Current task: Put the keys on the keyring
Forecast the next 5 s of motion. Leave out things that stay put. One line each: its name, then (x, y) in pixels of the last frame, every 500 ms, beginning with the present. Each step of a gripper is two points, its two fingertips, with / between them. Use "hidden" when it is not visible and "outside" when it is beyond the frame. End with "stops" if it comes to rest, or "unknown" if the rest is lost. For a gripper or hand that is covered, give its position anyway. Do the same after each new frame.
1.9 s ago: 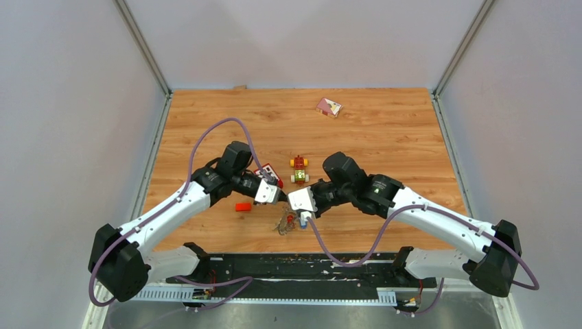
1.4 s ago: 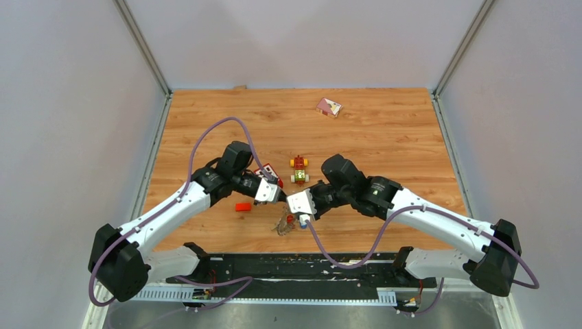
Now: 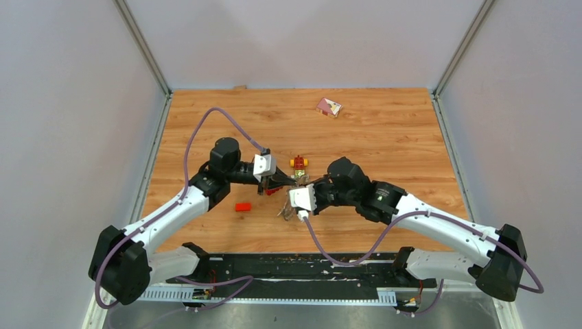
robot's right gripper: (300, 194)/(299, 189) (308, 181)/(308, 175) (301, 178)/(301, 173) (298, 184)/(298, 179) stops

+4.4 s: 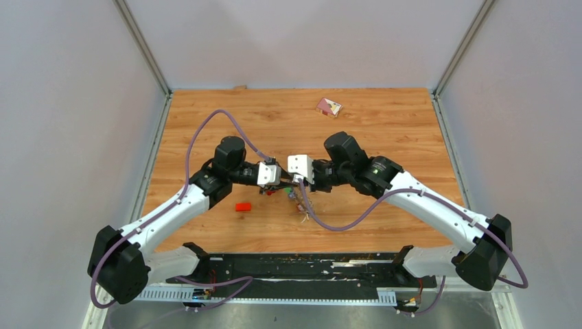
robot's right gripper: (300, 184)/(300, 183) (300, 183)/(300, 183) (300, 183)/(300, 183) (299, 183)/(299, 182) (300, 182)/(300, 180) (309, 182)/(310, 170) (309, 189)/(308, 177) (306, 193)/(304, 182) (302, 190)/(302, 187) (300, 189)/(300, 187) (302, 191)/(301, 180)

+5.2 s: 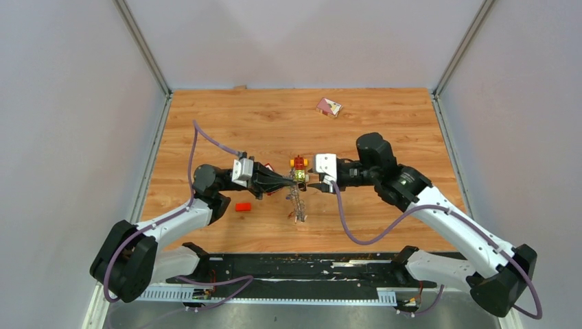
robot's right gripper: (307, 185)/(307, 173) (306, 181)/(306, 173) (304, 189)/(303, 182) (301, 190)/(300, 184) (300, 190)/(299, 184) (299, 188)/(298, 184) (298, 185)/(298, 184) (300, 187)/(300, 187) stops

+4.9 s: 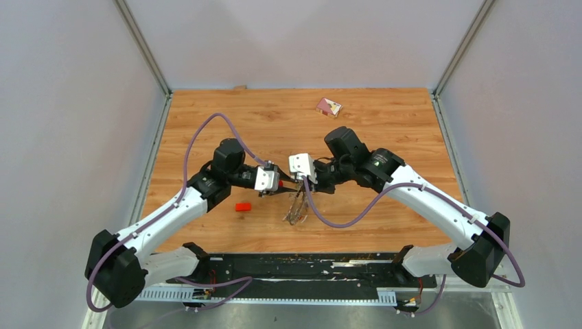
robot's left gripper: (298, 184)/(297, 190) (300, 183)/(299, 190) (301, 184)/(300, 189) (301, 188)/(301, 188) (302, 186)/(302, 186) (301, 183)/(301, 183) (300, 179)/(300, 179) (300, 180)/(300, 180) (300, 180)/(300, 180) (300, 179)/(300, 179) (302, 184)/(302, 185)
robot's right gripper: (302, 190)/(302, 189) (302, 190)/(302, 190) (302, 191)/(302, 190) (302, 191)/(302, 190) (307, 187)/(307, 185) (311, 191)/(311, 180) (307, 190)/(306, 181) (302, 187)/(302, 180) (300, 186)/(300, 182) (300, 184)/(300, 183) (307, 188)/(307, 187)

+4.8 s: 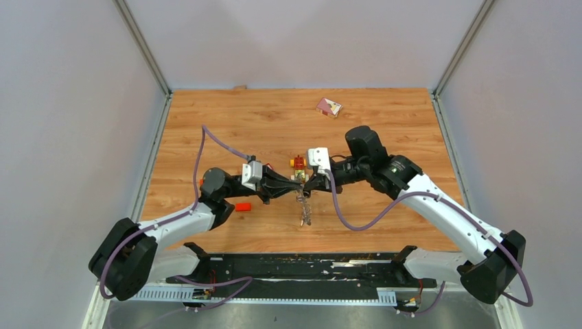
robot's right gripper: (304, 187)/(304, 186) (307, 187)/(307, 186) (308, 188)/(308, 188) (309, 189)/(308, 188) (308, 188)/(308, 187) (309, 189)/(309, 183) (313, 196)/(312, 183) (309, 192)/(309, 188) (308, 194)/(308, 192) (307, 195)/(307, 193) (307, 200)/(307, 190)

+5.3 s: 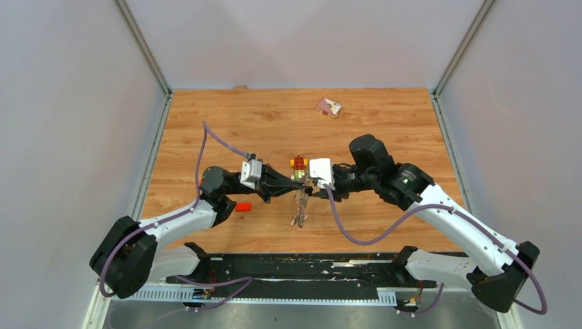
metal keyring with keys: (301, 204) (304, 205) (304, 205) (303, 205) (304, 205) (304, 205) (310, 206) stops

